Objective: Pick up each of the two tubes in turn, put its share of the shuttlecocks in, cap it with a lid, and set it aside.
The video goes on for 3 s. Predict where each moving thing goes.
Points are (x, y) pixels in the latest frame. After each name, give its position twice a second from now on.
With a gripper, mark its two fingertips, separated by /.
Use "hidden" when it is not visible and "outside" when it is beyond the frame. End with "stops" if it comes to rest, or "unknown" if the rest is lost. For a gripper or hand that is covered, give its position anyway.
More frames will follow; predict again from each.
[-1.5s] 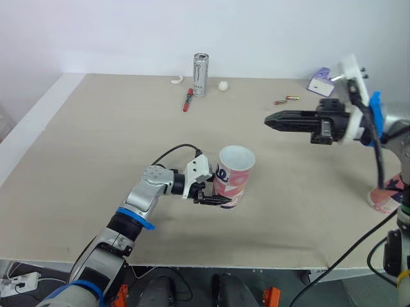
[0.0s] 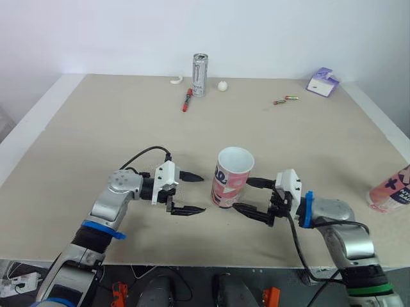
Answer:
pink shuttlecock tube with white top: (233, 177) (228, 177) (224, 176) (235, 170) (327, 161) (354, 164) (357, 167)
right gripper: (233, 205)/(243, 180) (215, 200)/(229, 176) (210, 196)/(222, 176) (219, 190)/(232, 172) (304, 170)/(325, 165) (323, 174)/(349, 170) (322, 181)/(350, 176)

